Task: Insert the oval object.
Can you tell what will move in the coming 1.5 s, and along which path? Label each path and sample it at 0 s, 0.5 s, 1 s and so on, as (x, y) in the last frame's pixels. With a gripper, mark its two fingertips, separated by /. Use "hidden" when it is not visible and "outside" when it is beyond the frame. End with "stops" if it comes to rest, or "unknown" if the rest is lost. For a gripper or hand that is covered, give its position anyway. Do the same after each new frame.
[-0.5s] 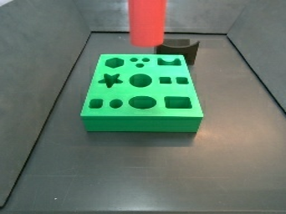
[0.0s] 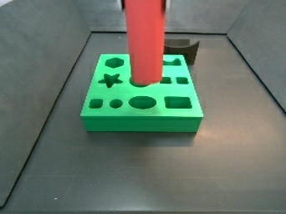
red oval peg: (146, 38) (142, 58) (139, 73) (136, 79)
robot gripper: (122, 12)/(168, 13) (121, 42)/(162, 43) (118, 61)/(156, 63) (116, 68)/(153, 71)

